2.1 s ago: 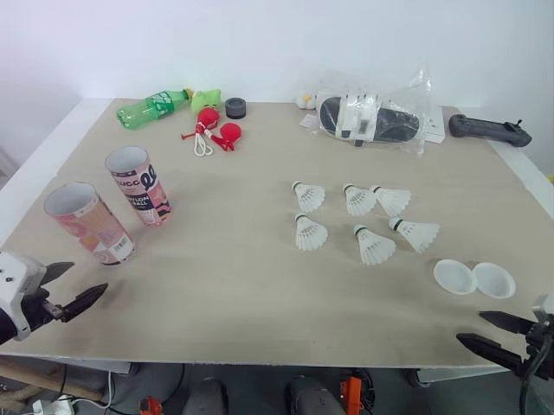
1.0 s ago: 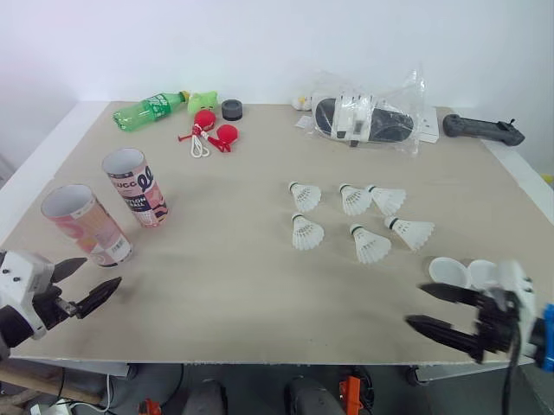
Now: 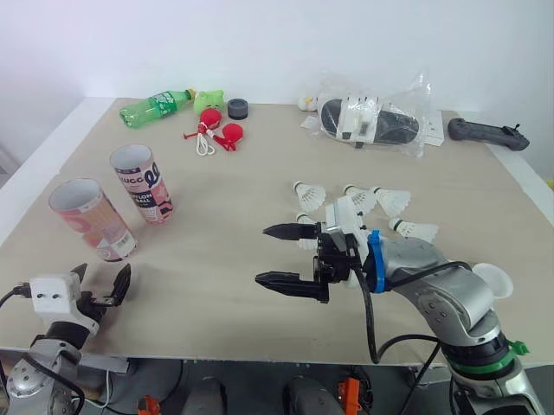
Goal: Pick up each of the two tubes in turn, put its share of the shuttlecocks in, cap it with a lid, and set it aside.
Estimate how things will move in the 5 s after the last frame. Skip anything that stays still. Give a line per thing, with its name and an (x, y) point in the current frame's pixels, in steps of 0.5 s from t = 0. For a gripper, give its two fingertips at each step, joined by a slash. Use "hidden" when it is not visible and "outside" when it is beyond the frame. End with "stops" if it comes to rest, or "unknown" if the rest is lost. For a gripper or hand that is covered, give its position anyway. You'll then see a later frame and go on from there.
pink and orange shuttlecock tube: (95, 221) (97, 220) (98, 219) (114, 232) (159, 240) (186, 243) (191, 247) (201, 245) (215, 241) (221, 239) (222, 239)
white shuttlecock: (310, 231) (311, 231) (312, 231) (313, 231) (310, 231) (309, 230) (308, 225) (302, 219) (281, 215) (260, 221) hidden
left gripper: (87, 263)/(130, 264) (98, 241)/(138, 239) (104, 229)/(143, 227) (118, 242)/(153, 247) (156, 251)/(177, 270) (176, 254)/(187, 280) (178, 258)/(189, 285) (186, 256)/(196, 282) (197, 251)/(206, 277) (203, 249)/(212, 275) (204, 249)/(213, 275)
right gripper: (255, 278)/(262, 231) (246, 269)/(255, 223) (247, 271)/(257, 226) (267, 262)/(278, 221) (286, 258)/(308, 226) (284, 254)/(314, 230) (286, 242)/(308, 228) (297, 235)/(305, 230) (285, 233)/(291, 229) (268, 238)/(273, 231) (269, 233)/(281, 222)

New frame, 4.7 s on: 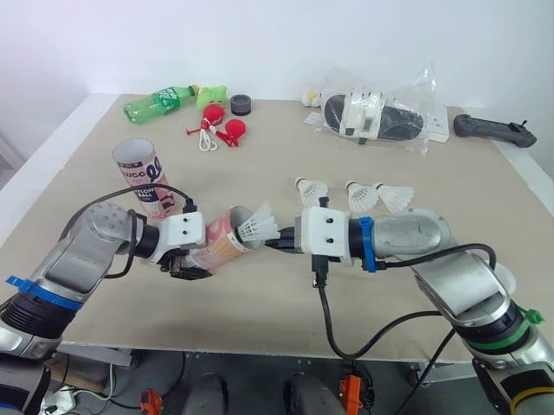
pink and orange shuttlecock tube: (222, 239) (222, 239) (222, 239) (222, 239) (222, 239) (223, 239) (224, 239) (229, 239) (241, 238) stops
white shuttlecock: (312, 191) (311, 191) (310, 191) (309, 191) (298, 181) (275, 200) (259, 216) hidden hidden hidden hidden
white plastic lid: (455, 273) (455, 273) (455, 272) (454, 272) (455, 272) (457, 272) (459, 273) (467, 276) stops
left gripper: (203, 249)/(213, 275) (204, 249)/(213, 275) (204, 250)/(214, 276) (204, 250)/(213, 276) (204, 250)/(214, 276) (205, 250)/(215, 276) (207, 250)/(216, 276) (211, 250)/(222, 276) (222, 248)/(232, 274) stops
right gripper: (264, 243)/(269, 234) (271, 226)/(288, 213) (279, 208)/(308, 192) (280, 191)/(306, 181) (282, 178)/(294, 173) (266, 207)/(274, 202) (254, 238)/(262, 215) (315, 242)/(340, 214) (349, 271)/(382, 254) (349, 256)/(372, 244) (349, 240)/(362, 234)

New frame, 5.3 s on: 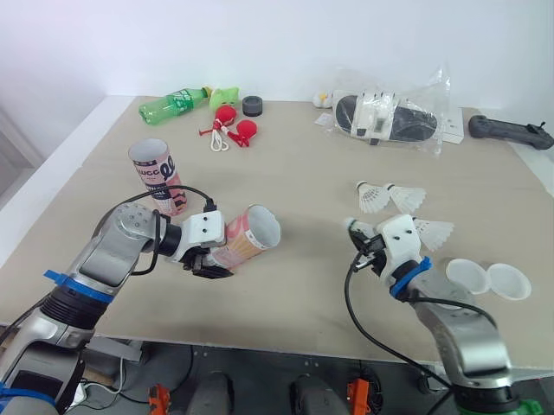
pink and orange shuttlecock tube: (243, 238) (246, 238) (245, 240) (257, 231) (295, 210) (296, 229) (297, 229) (297, 229) (297, 229) stops
white shuttlecock: (367, 233) (291, 217) (265, 229) (270, 219) (299, 193) (299, 214) (299, 214) (299, 214) (298, 213) (295, 211) (295, 209)
white plastic lid: (468, 277) (471, 278) (469, 278) (472, 279) (467, 275) (465, 272) (466, 273) (468, 275) (472, 269) (483, 253) (465, 282)
left gripper: (225, 248)/(235, 274) (227, 248)/(235, 274) (225, 250)/(234, 276) (243, 243)/(253, 268) (299, 224)/(309, 247) (301, 236)/(314, 259) (302, 236)/(314, 259) (302, 235)/(314, 259) (302, 235)/(314, 258) stops
right gripper: (349, 231)/(357, 228) (274, 230)/(281, 227) (267, 248)/(278, 197) (342, 235)/(360, 189) (474, 266)/(489, 229) (469, 267)/(476, 235) (465, 266)/(472, 245) (462, 266)/(467, 255) (466, 258)/(470, 252) (480, 238)/(483, 232) (458, 268)/(461, 261)

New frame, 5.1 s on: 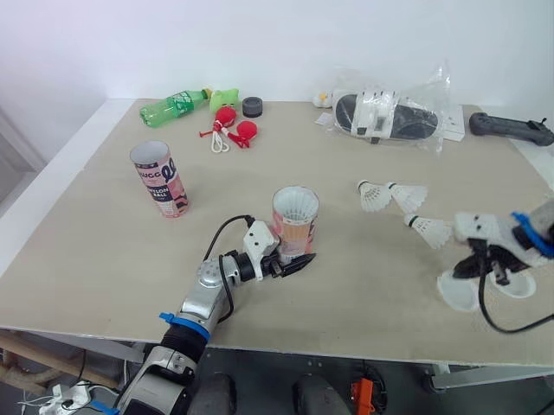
pink and orange shuttlecock tube: (294, 225) (299, 226) (304, 228) (310, 228) (310, 228) (312, 229) (315, 230) (309, 229) stops
white shuttlecock: (295, 208) (301, 210) (306, 212) (316, 213) (316, 216) (317, 216) (320, 215) (313, 212) stops
white plastic lid: (460, 290) (464, 289) (468, 288) (466, 287) (463, 286) (468, 289) (474, 293) (472, 291) (472, 291) (472, 289) (432, 246)
left gripper: (302, 231)/(316, 253) (305, 234)/(318, 257) (308, 236)/(320, 260) (307, 239)/(318, 264) (307, 239)/(316, 264) (309, 240)/(320, 265) (313, 241)/(324, 266) (311, 238)/(323, 263) stops
right gripper: (452, 276)/(455, 269) (404, 233)/(405, 226) (357, 189)/(355, 182) (319, 205)/(317, 199) (308, 225)/(306, 220) (344, 220)/(339, 206) (389, 209)/(381, 184) (463, 279)/(454, 242) (472, 287)/(468, 265) (466, 276)/(467, 269) (424, 229)/(426, 222)

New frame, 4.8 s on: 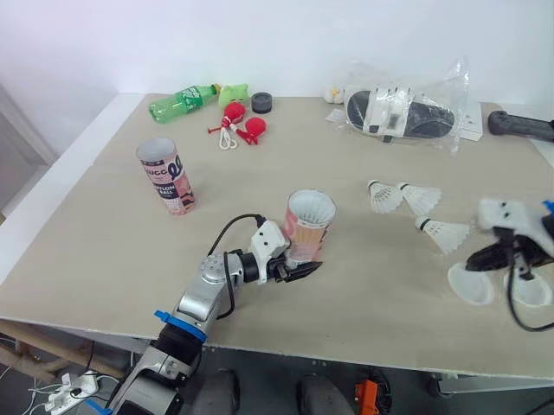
white plastic lid: (471, 284) (373, 189) (343, 190) (313, 191) (312, 198) (310, 203) (308, 203) stops
right gripper: (465, 269)/(467, 263) (363, 170)/(364, 161) (332, 173)/(332, 165) (302, 176)/(299, 169) (303, 185)/(300, 178) (302, 190)/(299, 183) (297, 183)/(291, 171) (294, 190)/(289, 179) (297, 210)/(293, 204) (298, 212)/(295, 206) (305, 203)/(303, 194)

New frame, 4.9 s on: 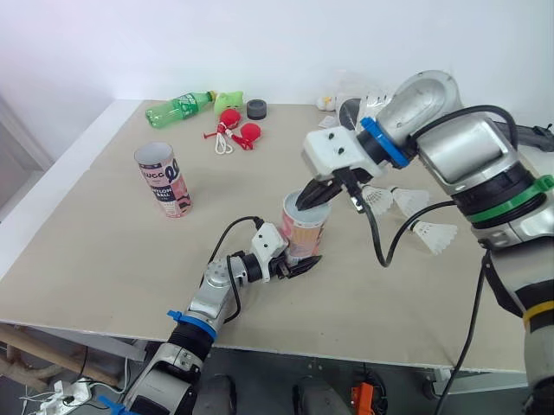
pink and orange shuttlecock tube: (305, 227) (309, 226) (317, 220) (313, 223) (306, 223) (291, 215) (274, 205) (265, 200) (280, 188) (544, 163) hidden
white plastic lid: (306, 207) (312, 204) (321, 197) (318, 201) (310, 200) (293, 192) (274, 182) (266, 176) (285, 162) hidden hidden
left gripper: (309, 233)/(322, 256) (313, 233)/(327, 257) (320, 228)/(333, 252) (301, 231)/(318, 260) (271, 243)/(287, 274) (246, 252)/(260, 283) (242, 250)/(258, 280) (242, 249)/(259, 279) (248, 241)/(265, 270) (336, 186)/(360, 220) (383, 186)/(408, 225)
right gripper: (299, 210)/(296, 204) (328, 173)/(330, 153) (338, 226)/(362, 200) (319, 250)/(345, 226) (298, 255)/(324, 233) (274, 246)/(299, 224) (255, 237)/(280, 214) (248, 230)/(274, 210) (257, 218)/(284, 202) (498, 176)/(532, 171) outside

